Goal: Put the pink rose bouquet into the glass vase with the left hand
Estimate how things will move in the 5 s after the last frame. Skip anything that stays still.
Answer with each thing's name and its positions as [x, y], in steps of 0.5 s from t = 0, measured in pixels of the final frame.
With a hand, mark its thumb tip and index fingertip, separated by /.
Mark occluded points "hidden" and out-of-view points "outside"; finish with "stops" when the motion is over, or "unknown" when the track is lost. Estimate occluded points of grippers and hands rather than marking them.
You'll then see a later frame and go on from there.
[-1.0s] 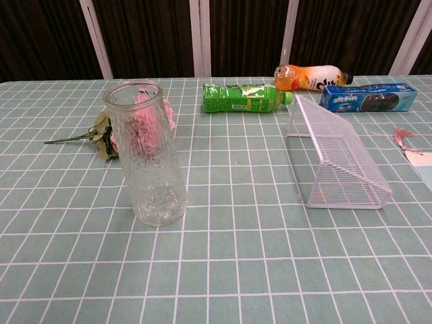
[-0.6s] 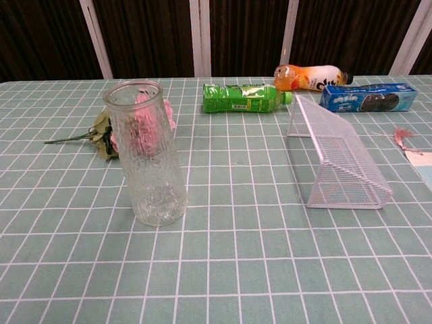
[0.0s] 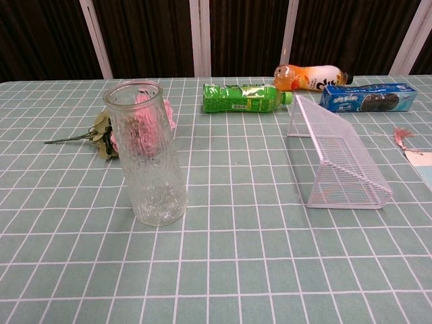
pink rose bouquet: [126, 130] [126, 130] [126, 130] [126, 130] [130, 131] [123, 106] [84, 24] hidden hidden hidden [147, 37]
left robot hand: outside outside [74, 140]/[95, 87] [110, 150]/[132, 106] [125, 153]/[141, 119] [123, 130]/[134, 94] [82, 27]/[85, 5] outside outside outside [151, 24]/[134, 1]

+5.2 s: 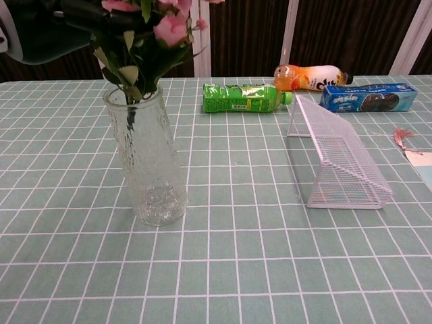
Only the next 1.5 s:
pink rose bouquet: [147, 37] [152, 53] stops
left robot hand: [151, 24]/[134, 1] [123, 66]/[109, 18] [69, 66]/[76, 16] outside

